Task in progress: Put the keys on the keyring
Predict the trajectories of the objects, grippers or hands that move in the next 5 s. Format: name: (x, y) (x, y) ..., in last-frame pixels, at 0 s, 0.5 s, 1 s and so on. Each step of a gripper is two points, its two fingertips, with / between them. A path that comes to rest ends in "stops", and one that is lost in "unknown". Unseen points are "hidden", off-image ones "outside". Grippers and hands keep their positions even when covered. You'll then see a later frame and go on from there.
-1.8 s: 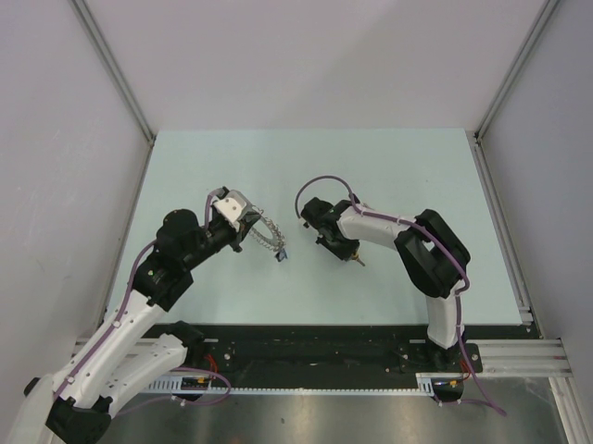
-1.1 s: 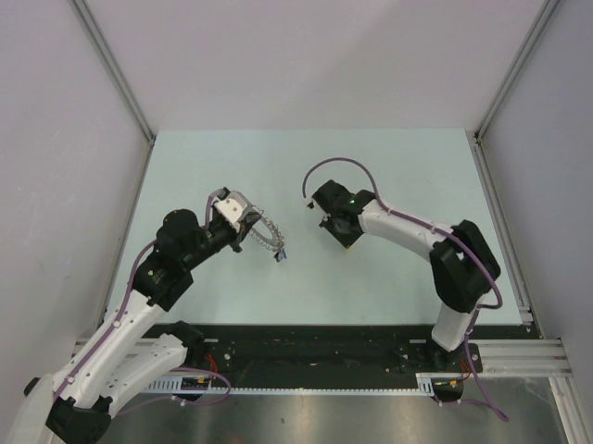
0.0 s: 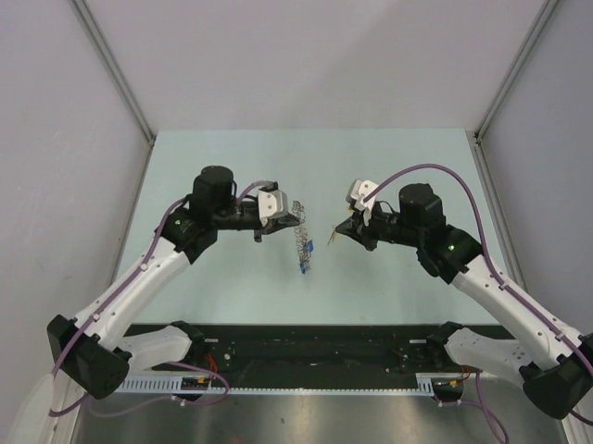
large metal keyring with blue tags: (302, 234) (303, 247) (299, 250) (301, 249) (303, 249) (302, 251) stops
key with yellow tag: (333, 236) (320, 243) (313, 248) stops
robot's left gripper: (300, 222)/(300, 222) (302, 238)/(302, 238) stops
robot's right gripper: (337, 228)/(337, 228) (320, 237)/(320, 237) (314, 241)/(314, 241) stops

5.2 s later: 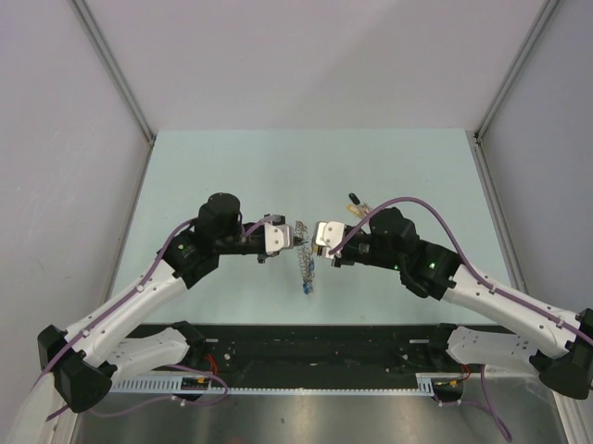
large metal keyring with blue tags: (305, 253) (303, 253) (304, 252) (303, 253) (304, 255) (304, 255) (305, 255) (307, 254) (309, 250) (310, 246) (312, 244)
robot's left gripper: (303, 242)/(303, 242) (303, 242)/(303, 242) (303, 242)/(303, 242) (303, 243)/(303, 243) (303, 245)/(303, 245) (304, 246)/(304, 246) (305, 246)/(305, 246) (307, 242)/(307, 242) (307, 240)/(307, 240) (311, 234)/(311, 234) (313, 232)/(313, 232)
robot's right gripper: (314, 240)/(314, 240) (313, 242)/(313, 242) (312, 242)/(312, 242) (312, 243)/(312, 243) (311, 244)/(311, 244) (310, 246)/(310, 246) (309, 248)/(309, 245) (316, 246)/(317, 239) (323, 246)/(326, 237) (317, 242)/(321, 233) (320, 232)/(321, 228)

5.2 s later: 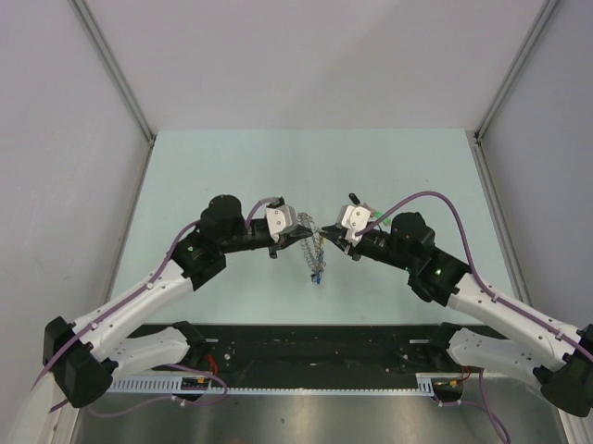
large metal keyring with blue tags: (312, 243) (312, 242) (309, 244) (310, 250) (312, 257) (313, 263) (315, 268) (315, 270) (311, 266) (306, 256) (302, 247)
robot's left gripper: (313, 233)/(313, 233) (313, 231)/(313, 231) (309, 229)/(309, 229) (302, 225)/(303, 226) (293, 213)/(301, 228) (302, 236)/(304, 251) (311, 241)/(311, 251) (313, 248)/(312, 252) (310, 246)/(310, 246) (306, 235)/(306, 235) (302, 229)/(302, 229)
robot's right gripper: (320, 231)/(322, 228) (320, 230)/(320, 230) (315, 233)/(315, 233) (307, 230)/(307, 230) (314, 238)/(314, 238) (314, 243)/(314, 243) (314, 248)/(314, 248) (313, 249)/(313, 249) (316, 245)/(316, 245) (316, 239)/(316, 239) (309, 239)/(309, 239)

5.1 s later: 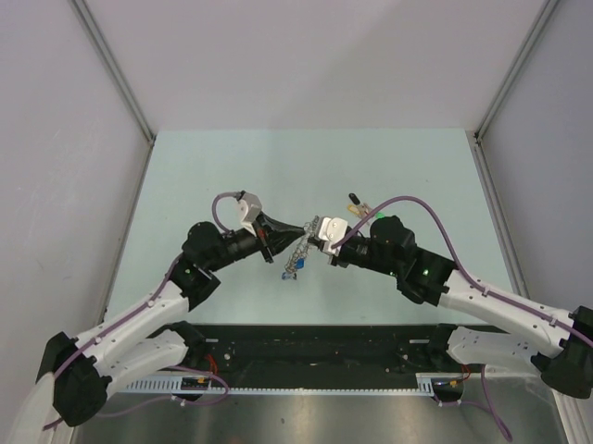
large metal keyring with blue tags: (301, 246) (306, 261) (312, 266) (306, 274) (311, 275) (315, 271) (308, 261) (305, 257) (303, 255) (301, 251) (298, 249)
robot's left gripper: (303, 229)/(303, 229) (296, 226)/(297, 228) (298, 230)/(305, 248) (309, 244)/(308, 264) (312, 254)/(311, 261) (314, 257)/(314, 257) (307, 245)/(307, 245) (307, 236)/(307, 236) (304, 233)/(304, 233) (296, 233)/(296, 233) (295, 234)/(295, 234)
robot's right gripper: (308, 240)/(308, 240) (308, 242)/(308, 242) (314, 248)/(314, 248) (314, 255)/(314, 255) (314, 257)/(314, 257) (314, 255)/(314, 255) (317, 247)/(317, 247) (313, 244)/(313, 244) (309, 240)/(309, 240) (304, 239)/(304, 239) (302, 241)/(302, 241)

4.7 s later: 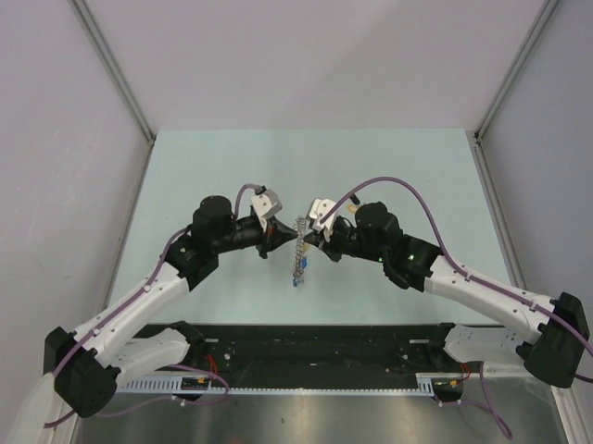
large metal keyring with blue tags: (300, 249) (297, 249) (292, 246) (294, 247) (295, 250) (297, 258) (297, 258) (297, 262) (301, 260) (305, 258) (309, 256)
key with yellow tag: (306, 248) (305, 252) (298, 245) (299, 244) (299, 246) (298, 257) (300, 258) (301, 262) stops
robot's left gripper: (296, 233)/(296, 233) (294, 234)/(294, 234) (291, 231)/(291, 231) (292, 231)/(292, 231) (292, 233)/(292, 233) (294, 244)/(294, 244) (295, 247)/(295, 247) (295, 248)/(295, 248) (295, 249)/(295, 249) (294, 245)/(295, 253) (293, 233)/(296, 249)
robot's right gripper: (304, 238)/(304, 238) (299, 244)/(300, 242) (305, 246)/(311, 234) (320, 240)/(343, 213) (324, 224)/(346, 206) (313, 234)/(323, 222) (306, 234)/(311, 229) (302, 234)/(305, 232) (300, 235)/(301, 234) (306, 233)/(306, 233) (312, 228)/(312, 228)

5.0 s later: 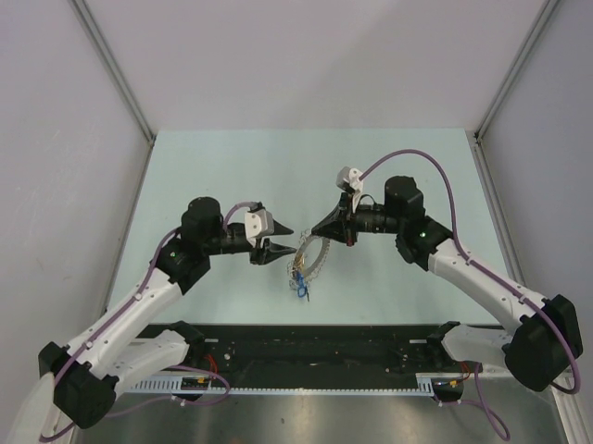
large metal keyring with blue tags: (309, 256) (310, 259) (311, 247) (313, 256) (314, 245) (315, 256) (315, 257) (314, 257) (305, 259) (296, 262) (293, 264)
key with yellow tag: (300, 265) (317, 274) (317, 267) (311, 267) (322, 262) (307, 271) (311, 274) (319, 272) (313, 272) (306, 271) (305, 272)
robot's left gripper: (293, 232)/(296, 249) (303, 231)/(305, 253) (308, 242)/(310, 260) (308, 247)/(311, 260) (314, 255)/(316, 271) (303, 234)/(306, 247) (311, 243)/(312, 248) (314, 244)/(315, 244) (307, 241)/(307, 241) (293, 243)/(293, 243) (294, 248)/(294, 248)
robot's right gripper: (312, 230)/(312, 230) (310, 242)/(310, 242) (312, 237)/(312, 237) (314, 231)/(314, 231) (315, 230)/(315, 230) (316, 237)/(316, 237) (316, 239)/(316, 239) (315, 241)/(315, 241) (319, 237)/(321, 230) (310, 241)/(313, 231) (298, 247)/(299, 239)

